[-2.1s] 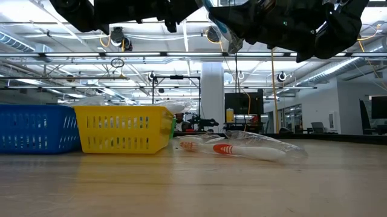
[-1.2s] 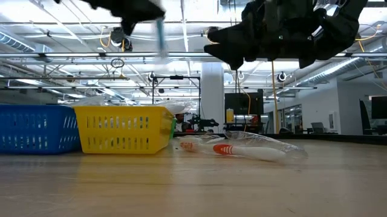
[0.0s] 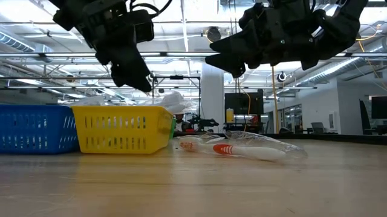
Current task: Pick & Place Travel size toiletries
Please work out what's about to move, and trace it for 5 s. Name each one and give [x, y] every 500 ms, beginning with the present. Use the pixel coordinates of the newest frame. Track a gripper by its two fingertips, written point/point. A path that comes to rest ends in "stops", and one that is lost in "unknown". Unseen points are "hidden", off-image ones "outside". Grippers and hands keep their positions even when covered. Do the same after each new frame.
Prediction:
red and white toothbrush in clear wrapper: [238, 148] [238, 148] [239, 148] [243, 148] [234, 99] [231, 52] [224, 26] [223, 25] [223, 26] [223, 23] [184, 29]
robot's left gripper: [151, 91]/[148, 79] [161, 33]/[151, 8] [165, 0]/outside [165, 2]/outside [162, 14]/outside [163, 34]/[164, 22] [193, 23]/[197, 8] [207, 7]/outside [218, 3]/outside outside [191, 6]/[192, 4]
robot's right gripper: [212, 48]/[207, 60] [215, 62]/[212, 73] [227, 145]/[229, 143] [269, 183]/[266, 176] [247, 123]/[247, 122] [227, 44]/[227, 44] [218, 23]/[218, 24] [218, 22]/[218, 22] [217, 23]/[217, 24] [218, 22]/[217, 25] [221, 47]/[221, 52]

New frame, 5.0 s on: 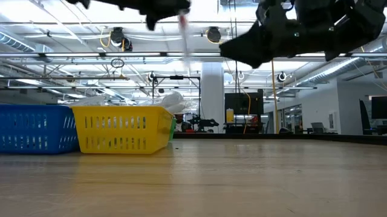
red and white toothbrush in clear wrapper: [184, 29] [139, 62] [142, 93] [154, 105] [164, 110] stops
robot's left gripper: [191, 6]/[192, 4] [161, 46]/[161, 44] [167, 90]/[168, 86] [163, 61]/[161, 37] [105, 41]/[94, 22] [95, 56]/[85, 40] [101, 64]/[91, 49] [101, 64]/[90, 49] [101, 62]/[91, 49] [102, 59]/[92, 46] [102, 59]/[91, 45]
robot's right gripper: [221, 47]/[221, 52] [231, 65]/[234, 71] [230, 64]/[234, 70] [231, 65]/[234, 71] [239, 42]/[241, 51] [269, 45]/[268, 56] [288, 54]/[284, 66] [298, 47]/[291, 60] [304, 64]/[296, 72] stops

